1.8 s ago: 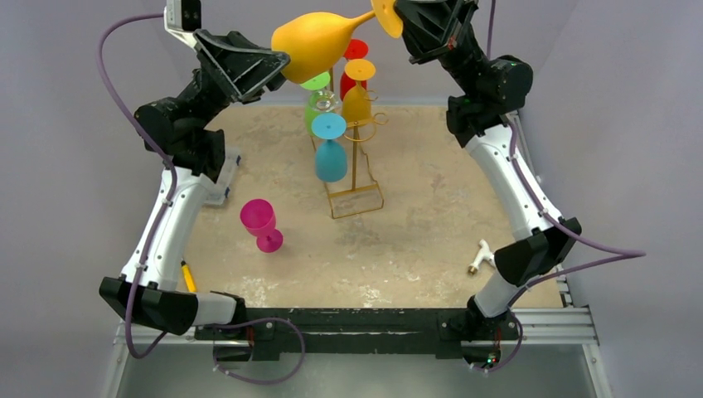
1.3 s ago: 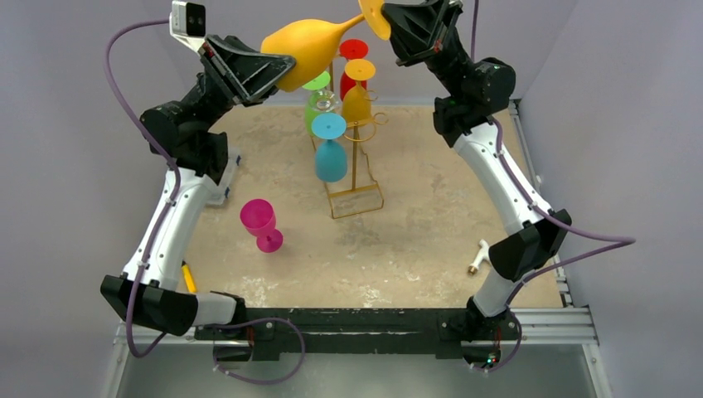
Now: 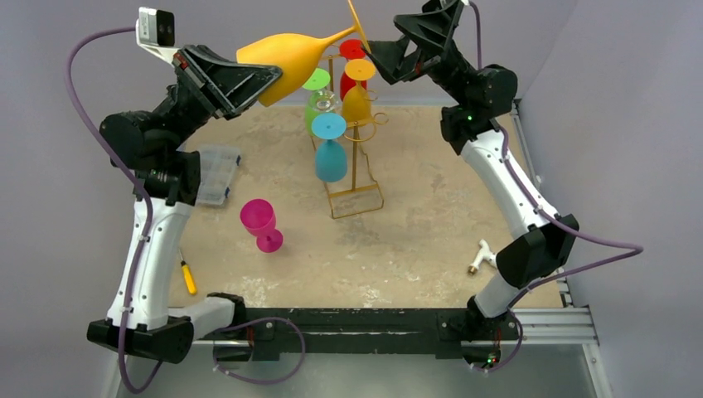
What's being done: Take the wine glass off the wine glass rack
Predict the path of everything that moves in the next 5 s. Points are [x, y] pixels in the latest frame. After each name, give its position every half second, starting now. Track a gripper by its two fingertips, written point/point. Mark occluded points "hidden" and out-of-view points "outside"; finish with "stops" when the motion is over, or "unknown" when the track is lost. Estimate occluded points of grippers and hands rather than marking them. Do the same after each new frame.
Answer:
orange wine glass: [290, 62] [276, 69] [251, 90] [227, 114] [219, 130] [223, 143] [236, 157] [241, 169] [246, 181] [249, 188] [249, 189]
robot's left gripper: [279, 66]/[278, 66] [268, 74]/[268, 75] [257, 87]/[258, 86] [232, 105]/[233, 104] [229, 122]/[231, 121] [238, 139]/[240, 138] [248, 151]/[250, 150] [253, 163]/[255, 162] [257, 179]/[259, 179] [256, 188]/[265, 186] [249, 181]/[267, 176]
robot's right gripper: [393, 18]/[363, 42] [396, 29]/[377, 60] [386, 51]/[383, 77] [384, 70]/[387, 94] [384, 80]/[389, 102] [383, 90]/[391, 110] [385, 97]/[394, 117] [391, 94]/[401, 114] [400, 88]/[408, 109] stops

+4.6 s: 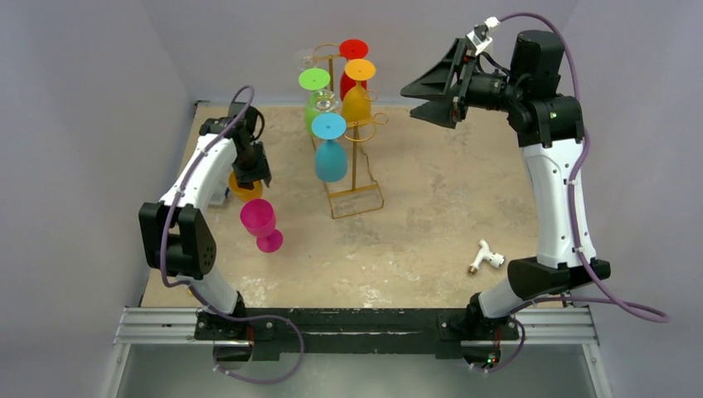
robot's left gripper: [255, 189]/[267, 186] [243, 173]/[265, 167] [223, 163]/[260, 153] [225, 146]/[261, 133] [258, 138]/[285, 128] [290, 130]/[307, 118] [301, 125]/[314, 113] [307, 127]/[316, 117] [313, 127]/[319, 119] [315, 128]/[321, 121] [318, 124]/[321, 119]
robot's right gripper: [403, 91]/[411, 111] [403, 90]/[412, 111] [403, 90]/[412, 111] [403, 92]/[410, 114] [400, 100]/[408, 127] [397, 119]/[406, 146] [399, 106]/[404, 134] stops

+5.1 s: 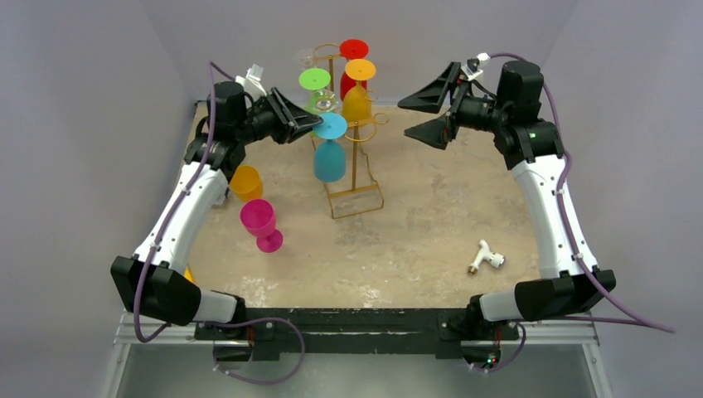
blue wine glass: [330, 155] [327, 153] [323, 151] [324, 155] [324, 156] [321, 155] [320, 150] [313, 151] [295, 152] [284, 128] [292, 76]
robot's left gripper: [318, 124]/[321, 120] [320, 122]/[320, 121] [319, 121]/[319, 120] [318, 121]/[318, 121] [316, 120]/[316, 120] [312, 121]/[312, 120] [311, 116]/[312, 116] [307, 118]/[307, 118] [287, 123]/[287, 122] [266, 99]/[266, 99] [256, 49]/[255, 49]
robot's right gripper: [400, 103]/[405, 131] [400, 104]/[405, 131] [399, 105]/[405, 132] [399, 106]/[405, 133] [399, 106]/[405, 133] [399, 107]/[405, 134] [399, 107]/[405, 134] [399, 107]/[404, 134] [399, 108]/[404, 134] [396, 98]/[397, 123] [396, 64]/[386, 87]

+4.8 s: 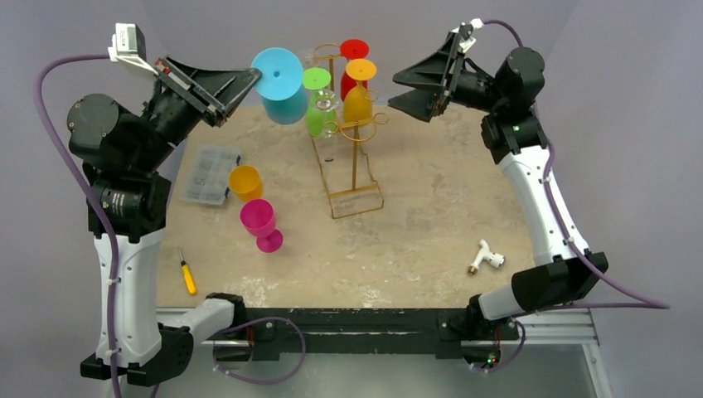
blue wine glass: [283, 93] [308, 39] [319, 22] [326, 18] [331, 25] [333, 29] [333, 37] [333, 54] [377, 53] [436, 63] [481, 119]
robot's left gripper: [257, 70]/[257, 70] [249, 15]/[249, 14] outside outside [253, 4]/[251, 3] [276, 17]/outside [271, 55]/[257, 31] [259, 79]/[267, 62] [258, 90]/[270, 78] [258, 93]/[272, 83] [267, 89]/[281, 77]
robot's right gripper: [394, 77]/[389, 101] [391, 37]/[372, 59] [384, 24]/[362, 38] [377, 21]/[361, 30] [363, 22]/[358, 25] [363, 21]/[361, 22] [358, 30]/[356, 31] [355, 43]/[354, 44] [384, 51]/[384, 51] [440, 53]/[441, 54] [474, 103]/[476, 104]

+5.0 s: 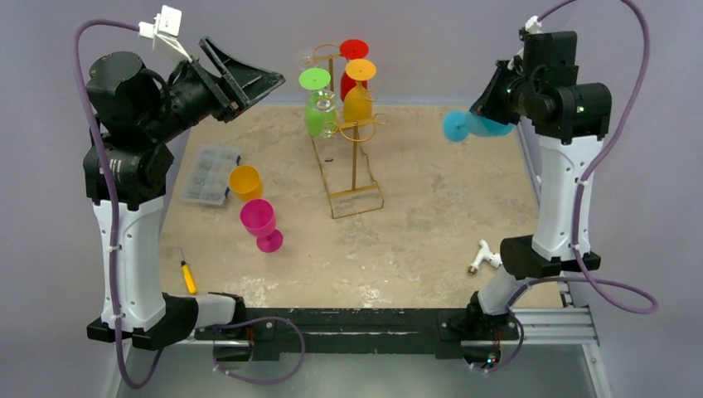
blue wine glass: [484, 123] [456, 179] [442, 200] [432, 208] [427, 211] [423, 209] stops
robot's left gripper: [267, 89]/[281, 77] [270, 89]/[283, 78] [265, 92]/[278, 81] [261, 92]/[275, 82] [258, 94]/[272, 83] [257, 93]/[271, 83] [257, 93]/[271, 83] [258, 92]/[272, 82] [260, 94]/[275, 82] [276, 111]/[288, 98] [291, 116]/[299, 104]
robot's right gripper: [474, 109]/[475, 109] [445, 165]/[447, 166] [431, 190]/[433, 191] [421, 196]/[423, 197] [417, 200]/[421, 201] [405, 190]/[428, 193] [396, 155]/[425, 160] [389, 127]/[416, 133] [396, 96]/[414, 117] [382, 67]/[389, 84] [356, 70]/[364, 82]

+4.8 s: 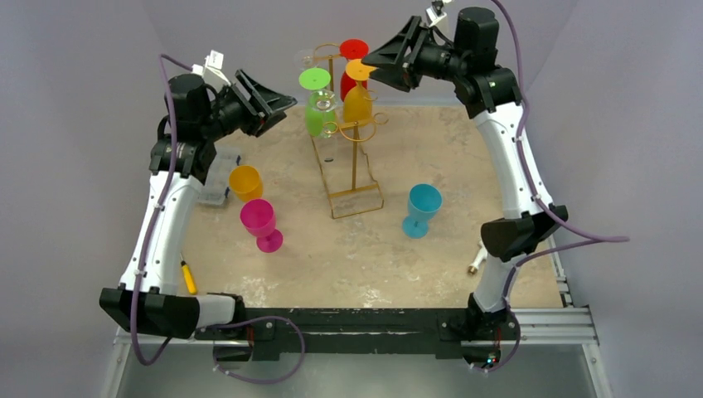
robot's left gripper: [286, 113]/[294, 101] [301, 110]/[306, 98] [310, 106]/[314, 95] [317, 107]/[320, 100] [318, 103]/[320, 98] [318, 102]/[319, 101] [318, 103]/[318, 101] [318, 103]/[318, 102] stops
robot's right gripper: [363, 61]/[370, 74] [349, 80]/[357, 90] [349, 85]/[356, 93] [349, 88]/[355, 96] [348, 89]/[354, 97] [348, 90]/[354, 98] [348, 90]/[354, 98] [348, 93]/[354, 100] stops

